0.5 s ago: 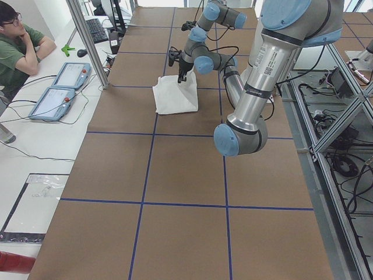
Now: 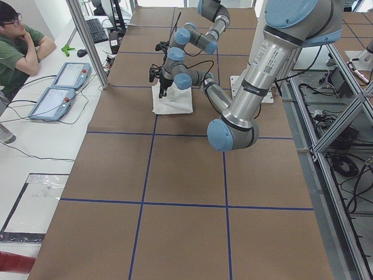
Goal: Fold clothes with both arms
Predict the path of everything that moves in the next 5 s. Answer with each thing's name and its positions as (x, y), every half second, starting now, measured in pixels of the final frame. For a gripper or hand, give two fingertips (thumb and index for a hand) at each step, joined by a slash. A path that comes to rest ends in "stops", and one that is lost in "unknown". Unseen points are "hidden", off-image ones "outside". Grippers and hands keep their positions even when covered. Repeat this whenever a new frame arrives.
human hand on the right: (20, 35)/(23, 30) (26, 39)/(28, 35) (31, 42)/(33, 40) (31, 43)/(33, 40) (31, 43)/(33, 40) (31, 43)/(32, 40) (31, 43)/(32, 40) (31, 43)/(32, 40) (31, 43)/(32, 40) (32, 43)/(33, 39) (35, 41)/(34, 38)
human hand on the left: (19, 37)/(16, 34) (23, 47)/(19, 46) (26, 56)/(22, 58) stops
robot's left gripper: (160, 98)/(160, 97) (155, 107)/(155, 106) (148, 108)/(150, 100) (143, 113)/(147, 102) (142, 114)/(147, 103) (144, 114)/(148, 102) (157, 108)/(159, 97) (153, 108)/(155, 98) (140, 115)/(140, 105) (137, 112)/(138, 102) (139, 107)/(144, 96)
robot's right gripper: (161, 76)/(162, 75) (159, 79)/(159, 79) (157, 80)/(161, 77) (163, 88)/(169, 80) (158, 85)/(163, 76) (145, 72)/(151, 63) (143, 68)/(148, 59) (144, 67)/(149, 58) (145, 67)/(150, 58) (147, 68)/(152, 59) (153, 57)/(156, 49)

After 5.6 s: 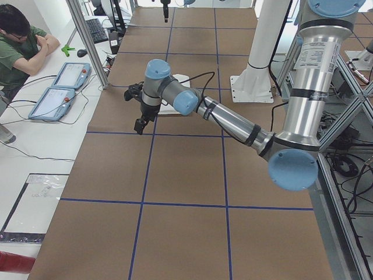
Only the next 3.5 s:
human hand on the right: (37, 40)/(36, 36) (40, 52)/(42, 49) (39, 55)/(45, 52) (39, 54)/(45, 52) (40, 53)/(44, 51) (44, 53)/(49, 52) (49, 54)/(55, 54) (54, 55)/(59, 55)
human hand on the left: (28, 59)/(24, 61) (31, 63)/(28, 67) stops
robot's left gripper: (140, 129)/(151, 118) (155, 173)/(164, 156) (164, 193)/(170, 173) (169, 202)/(173, 180) (171, 203)/(174, 181) (171, 202)/(174, 180) (172, 203)/(174, 181) (175, 205)/(177, 183)
robot's right gripper: (165, 25)/(164, 18) (180, 10)/(178, 4) (195, 5)/(193, 0) stops

